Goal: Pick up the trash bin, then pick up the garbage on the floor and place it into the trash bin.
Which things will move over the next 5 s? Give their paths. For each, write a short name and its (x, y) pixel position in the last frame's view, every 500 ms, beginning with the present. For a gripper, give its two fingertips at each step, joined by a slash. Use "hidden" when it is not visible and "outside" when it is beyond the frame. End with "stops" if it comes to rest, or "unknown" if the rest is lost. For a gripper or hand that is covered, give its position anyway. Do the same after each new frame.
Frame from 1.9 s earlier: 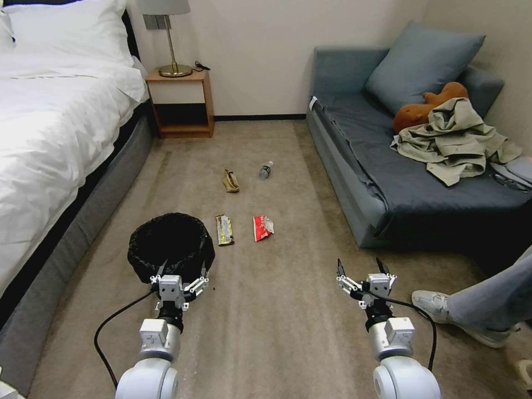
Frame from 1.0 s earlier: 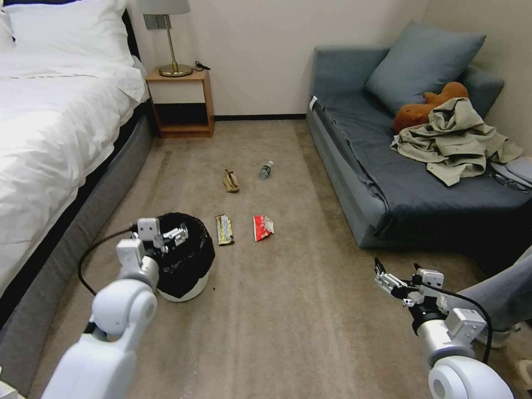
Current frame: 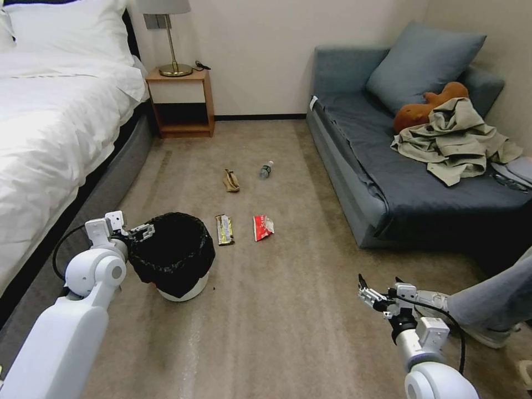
trash bin with black liner: (172, 256) (172, 256) (172, 256) (173, 256) (175, 255) (175, 253) (165, 247) (150, 245) stops
robot's left gripper: (117, 231)/(151, 224) (115, 244)/(148, 236) (120, 251)/(152, 242) (126, 252)/(156, 242) (131, 254)/(152, 246) (141, 249)/(145, 247) (132, 237)/(132, 236) (112, 230)/(113, 230) (110, 227)/(111, 227) (113, 229)/(114, 229) (112, 232)/(113, 232)
robot's right gripper: (399, 280)/(361, 277) (395, 283)/(358, 281) (390, 287)/(354, 285) (383, 290)/(347, 289) (378, 292)/(343, 291) (371, 294)/(336, 293) (368, 296)/(333, 296) (363, 294)/(329, 293) (359, 291)/(325, 291) (357, 293)/(324, 294) (355, 297)/(322, 299)

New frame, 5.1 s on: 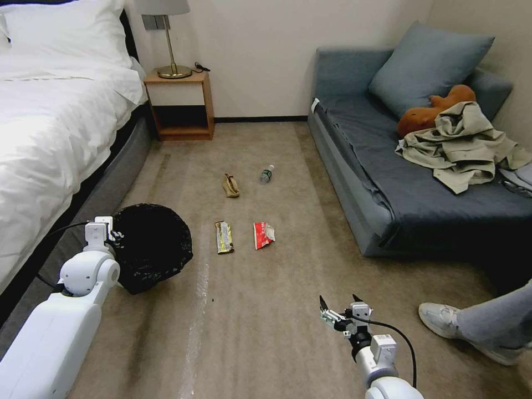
red and white snack wrapper: (263, 235) (264, 244) (264, 253) (264, 264) (264, 278) (264, 293) (264, 310) (264, 325) (264, 340) (264, 355) (264, 358)
yellow and silver snack wrapper: (224, 237) (223, 245) (222, 255) (220, 266) (218, 280) (216, 295) (213, 313) (211, 329) (208, 344) (206, 359) (205, 362)
robot's right gripper: (355, 298)/(322, 299) (354, 300)/(321, 301) (351, 303)/(318, 304) (347, 300)/(315, 302) (341, 298)/(310, 300) (340, 299)/(309, 302) (338, 301)/(308, 303) (336, 303)/(306, 306) (332, 303)/(301, 307) (318, 297)/(289, 303) (300, 284)/(275, 295)

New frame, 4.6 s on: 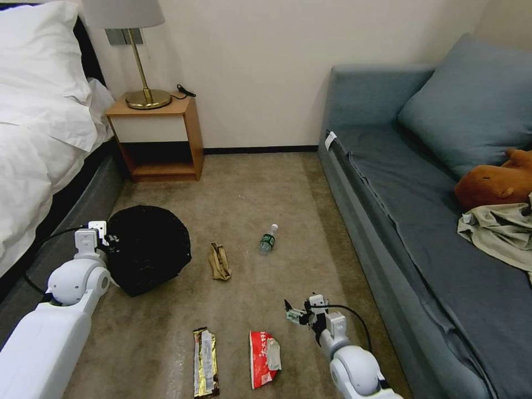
trash bin with black liner: (148, 249) (152, 249) (156, 249) (159, 248) (159, 247) (158, 247) (158, 246) (157, 247) (156, 248) (160, 246) (163, 246)
red and white snack wrapper: (264, 358) (264, 358) (264, 358) (264, 358) (264, 358) (264, 360) (263, 362) (275, 357) (270, 307) (217, 249) (186, 235)
robot's left gripper: (109, 234)/(110, 234) (110, 230)/(111, 230) (120, 231)/(121, 231) (121, 229)/(122, 229) (123, 230)/(124, 230) (122, 230)/(123, 230) (121, 229)/(122, 229) (121, 230)/(122, 230) (120, 230)/(121, 230) (124, 229)/(125, 229) (128, 230)/(129, 230)
robot's right gripper: (314, 295)/(286, 302) (302, 286)/(277, 297) (296, 297)/(276, 315) (288, 314)/(270, 336) (278, 326)/(261, 350) (277, 332)/(262, 353) (270, 340)/(265, 349) (268, 339)/(267, 339) (265, 290)/(265, 290) (220, 222)/(220, 222) (173, 215)/(173, 215)

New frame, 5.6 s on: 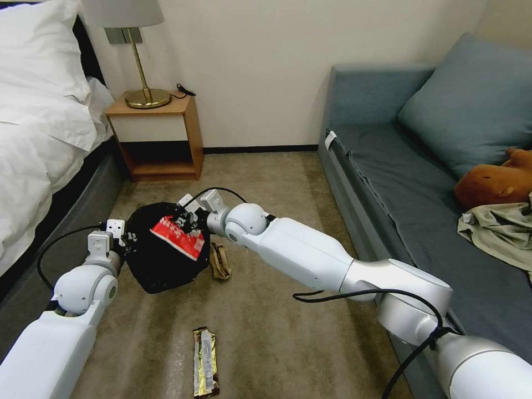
trash bin with black liner: (167, 247) (162, 245) (152, 240) (142, 233) (142, 230) (148, 229) (153, 230) (157, 231) (159, 232) stops
red and white snack wrapper: (179, 237) (172, 255) (164, 252) (155, 245) (156, 241) (162, 241) (167, 241) (170, 243) (172, 243) stops
robot's left gripper: (131, 229)/(131, 229) (125, 229)/(126, 229) (117, 226)/(118, 226) (101, 216)/(102, 216) (101, 215)/(102, 215) (109, 214)/(110, 214) (111, 214)/(112, 214) (117, 216)/(117, 216) (121, 216)/(122, 216) stops
robot's right gripper: (175, 217)/(172, 220) (183, 207)/(167, 221) (235, 219)/(214, 236) (236, 242)/(215, 260) (215, 286)/(194, 309) (208, 315)/(188, 342) (214, 323)/(196, 351) (215, 334)/(197, 363) (218, 336)/(201, 365) (219, 339)/(201, 368) (219, 343)/(201, 372)

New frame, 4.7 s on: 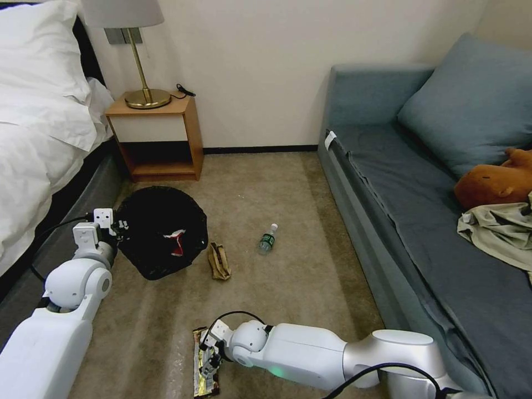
yellow and silver snack wrapper: (205, 362) (205, 362) (207, 355) (210, 346) (216, 328) (242, 254) (220, 215) (199, 219) (180, 223) (172, 226) (167, 223)
robot's right gripper: (219, 340)/(202, 370) (218, 343)/(200, 373) (215, 349)/(203, 369) (210, 355)/(208, 358) (217, 328)/(217, 328) (242, 260)/(241, 260) (222, 218)/(222, 218) (173, 221)/(173, 221) (188, 222)/(187, 225) (176, 221)/(164, 239) (183, 192)/(159, 216)

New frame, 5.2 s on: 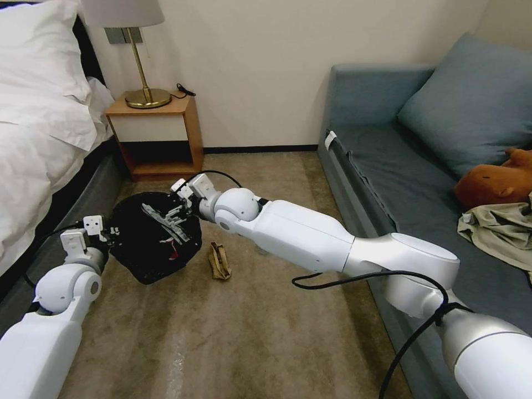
trash bin with black liner: (155, 237) (140, 238) (128, 235) (128, 236) (130, 238) (133, 239) stops
red and white snack wrapper: (170, 249) (160, 244) (149, 241) (149, 242) (152, 244) (154, 244) stops
yellow and silver snack wrapper: (165, 222) (150, 223) (137, 219) (138, 220) (140, 223) (142, 224) stops
robot's left gripper: (115, 224)/(116, 223) (99, 230)/(100, 230) (85, 230)/(86, 229) (86, 229)/(87, 229) (88, 231)/(89, 231) (92, 232)/(93, 232) stops
robot's right gripper: (186, 193)/(162, 215) (234, 175)/(207, 185) (263, 192)/(236, 199) (264, 204)/(238, 211) (265, 206)/(239, 213) (266, 210)/(240, 217) (266, 212)/(240, 219) (266, 213)/(240, 220) (266, 214)/(240, 222) stops

